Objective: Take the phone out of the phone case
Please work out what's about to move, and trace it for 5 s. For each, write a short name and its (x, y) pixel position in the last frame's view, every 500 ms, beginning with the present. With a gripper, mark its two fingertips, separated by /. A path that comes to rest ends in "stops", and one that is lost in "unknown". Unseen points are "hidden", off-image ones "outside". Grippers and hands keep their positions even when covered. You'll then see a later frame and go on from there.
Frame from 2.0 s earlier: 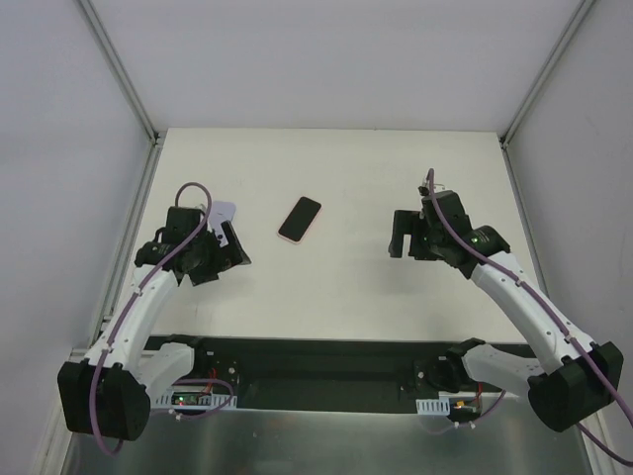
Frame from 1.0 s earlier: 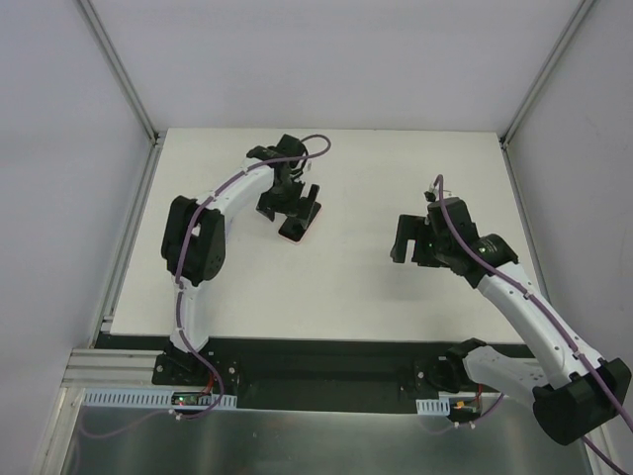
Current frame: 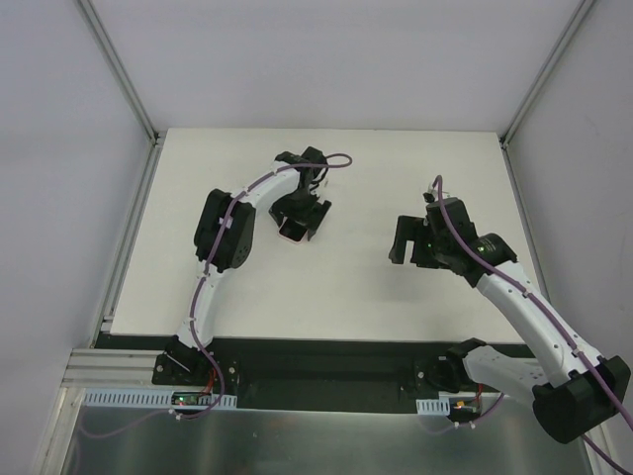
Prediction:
black phone: (300, 220) (301, 224) (314, 251) (320, 257) (322, 257) (341, 252) (335, 244) (324, 237) (323, 238) (320, 244) (320, 244)
pink phone case: (300, 220) (301, 224) (314, 252) (320, 258) (322, 258) (341, 253) (335, 244) (324, 238) (323, 238) (320, 244) (320, 244)
robot's left gripper: (282, 226)/(309, 239) (287, 232)/(310, 241) (301, 263)/(323, 268) (306, 271)/(328, 274) (301, 258)/(329, 262) (294, 250)/(312, 249) (318, 257)/(322, 253) (324, 253)/(323, 248) (324, 254)/(324, 253) (321, 261)/(321, 260) (321, 261)/(321, 261)
robot's right gripper: (392, 254)/(425, 258) (390, 253)/(422, 262) (350, 251)/(370, 270) (324, 249)/(332, 262) (323, 252)/(325, 254) (343, 242)/(344, 242) (336, 235)/(337, 236) (323, 224)/(324, 225) (330, 221)/(339, 226) (353, 211)/(368, 216) (346, 217)/(358, 219)

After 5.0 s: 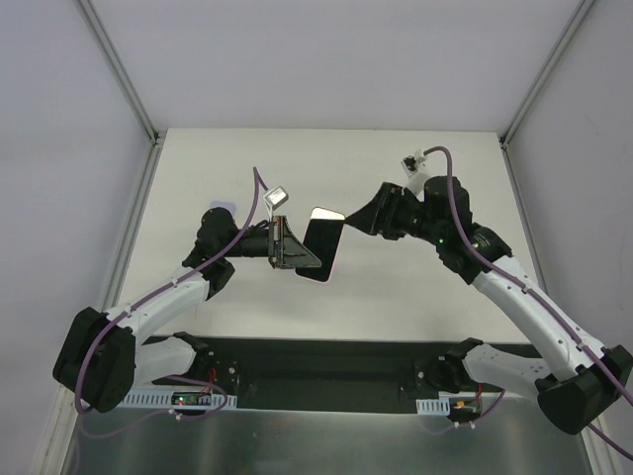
black phone: (320, 244) (318, 243) (317, 221) (311, 199) (310, 202) (309, 211) (308, 217) (306, 234) (300, 245) (310, 242) (336, 254)
pink phone case: (320, 244) (318, 244) (317, 221) (311, 199) (310, 202) (309, 211) (308, 217) (306, 234) (300, 245) (310, 243) (339, 256)
robot's left gripper: (321, 261)/(321, 261) (319, 261)/(319, 261) (320, 242)/(319, 242) (319, 224)/(318, 225) (317, 227)/(316, 228) (313, 238)/(313, 239) (313, 240)/(313, 240) (308, 256)/(306, 257) (307, 264)/(305, 264) (316, 257)/(315, 258) (312, 227)/(320, 230)
robot's right gripper: (348, 218)/(360, 220) (338, 214)/(338, 215) (335, 187)/(335, 188) (328, 156)/(328, 157) (329, 160)/(328, 160) (331, 173)/(331, 173) (322, 180)/(326, 183) (316, 207)/(320, 207) (302, 226)/(302, 226) (318, 223)/(319, 223) (344, 235)/(346, 236)

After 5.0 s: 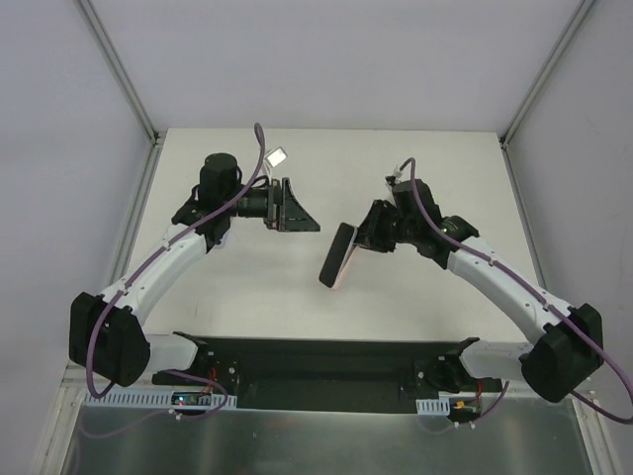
black phone: (337, 255) (358, 287) (356, 292) (354, 294) (352, 295) (344, 298) (330, 299) (313, 291) (288, 261) (297, 235) (318, 225)
pink phone case: (341, 257) (361, 288) (360, 293) (358, 295) (357, 297) (350, 300) (336, 302) (336, 305) (388, 272) (424, 250) (428, 253)
robot's left gripper: (312, 223)/(320, 225) (325, 248)/(343, 244) (314, 266)/(335, 261) (315, 268)/(336, 262) (328, 289)/(349, 284) (332, 288)/(350, 283) (327, 287)/(333, 287) (312, 279)/(314, 279) (287, 249)/(289, 249) (295, 218)/(297, 218) (313, 202)/(320, 203)
robot's right gripper: (349, 241)/(351, 242) (366, 271)/(369, 272) (363, 278)/(366, 279) (359, 282)/(363, 283) (357, 284)/(360, 285) (345, 290)/(348, 290) (333, 290)/(336, 290) (337, 290)/(339, 291) (390, 255)/(392, 256) (436, 235)/(453, 250) (457, 234)/(480, 255)

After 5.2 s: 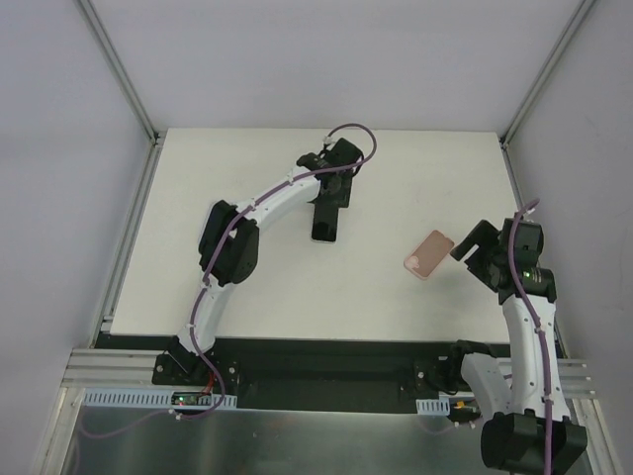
phone in lavender case: (217, 225) (217, 225) (217, 225) (217, 225) (217, 225) (247, 237) (267, 247) (271, 250) (271, 250) (271, 250) (284, 254)
robot's left gripper: (316, 201)/(337, 205) (267, 194)/(299, 194) (216, 226)/(250, 226) (196, 228)/(229, 226) (205, 230)/(232, 228) (232, 238)/(254, 229) (277, 269)/(294, 263) (255, 255)/(287, 250) (256, 259)/(289, 260) (260, 261)/(284, 262) (274, 263)/(297, 262)
robot's right gripper: (454, 251)/(478, 271) (443, 261)/(469, 279) (418, 260)/(445, 274) (412, 262)/(438, 275) (411, 263)/(437, 276) (400, 264)/(426, 277) (352, 264)/(376, 277) (319, 257)/(342, 269) (336, 265)/(360, 277) stops

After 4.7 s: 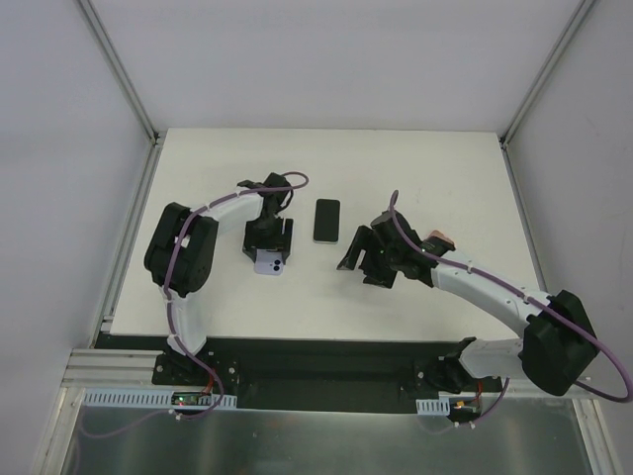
phone in lavender case: (271, 250) (291, 256) (294, 261) (303, 266) (314, 272) (306, 266) (307, 257) hidden (304, 254) hidden (334, 237)
robot's left gripper: (260, 261)/(285, 262) (280, 268)/(302, 266) (284, 277)/(305, 273) (280, 255)/(300, 247) (293, 250)/(303, 241) (300, 246)/(301, 245) (299, 237)/(299, 235) (292, 238)/(294, 236) (290, 241)/(292, 239) (286, 243)/(300, 220) (283, 238)/(293, 217)
robot's right gripper: (340, 266)/(364, 278) (324, 256)/(346, 270) (302, 253)/(305, 256) (311, 247)/(312, 248) (314, 255)/(315, 255) (305, 251)/(305, 251) (314, 247)/(331, 249) (299, 282)/(322, 264) (302, 267)/(307, 262) (322, 263)/(323, 263) (358, 244)/(359, 245)

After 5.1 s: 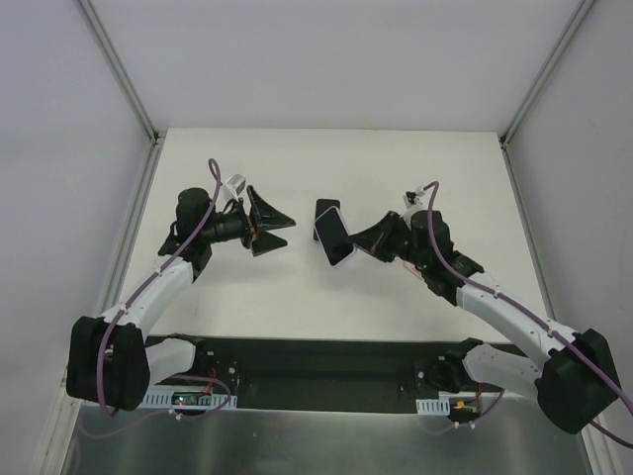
phone in lavender case: (334, 237) (312, 210) (300, 212) (303, 217) (303, 239) (304, 246) (304, 249) (304, 251) (303, 255) (301, 255) (301, 243)
robot's left gripper: (287, 240)/(293, 220) (301, 235)/(298, 215) (307, 223)/(305, 214) (309, 228)/(309, 226) (306, 255)/(306, 254) (307, 260)/(307, 259) (308, 262)/(308, 262) (307, 265)/(307, 264) (306, 266)/(307, 265) (305, 266)/(306, 264) (304, 258)/(304, 258)
robot's right gripper: (349, 238)/(350, 239) (325, 215)/(325, 216) (317, 215)/(317, 215) (323, 226)/(333, 232) (334, 216)/(355, 218) (331, 222)/(351, 222) (329, 220)/(350, 220) (327, 218)/(349, 217) (326, 222)/(348, 220) (321, 224)/(343, 222) (320, 239)/(330, 242)

